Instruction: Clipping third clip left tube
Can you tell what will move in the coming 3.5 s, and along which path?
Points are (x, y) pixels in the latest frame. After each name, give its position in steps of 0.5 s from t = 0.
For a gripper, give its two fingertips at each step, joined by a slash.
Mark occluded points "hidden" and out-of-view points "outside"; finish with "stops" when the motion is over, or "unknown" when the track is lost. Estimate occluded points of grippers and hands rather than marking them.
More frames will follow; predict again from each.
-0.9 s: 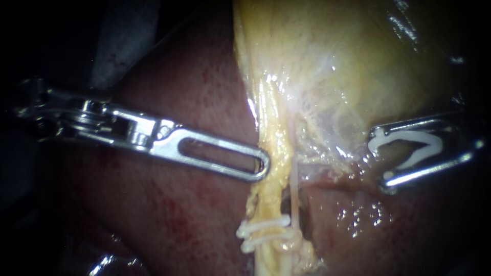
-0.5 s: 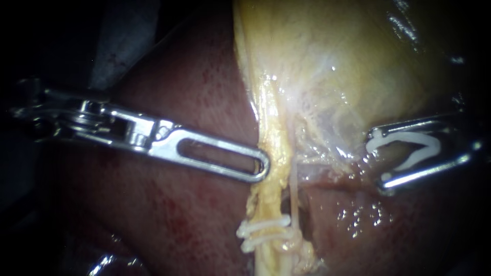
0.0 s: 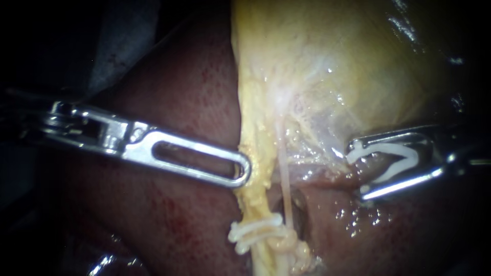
white surgical clip: (386, 163) (340, 188) (300, 203) (269, 205) (245, 212) (244, 213) (246, 208) (244, 207)
right gripper: (349, 146)/(361, 199) (308, 170)/(313, 221) (272, 184)/(271, 233) (244, 186)/(239, 232) (218, 197)/(219, 240) (215, 198)/(216, 238) (219, 195)/(217, 232) (215, 201)/(214, 221)

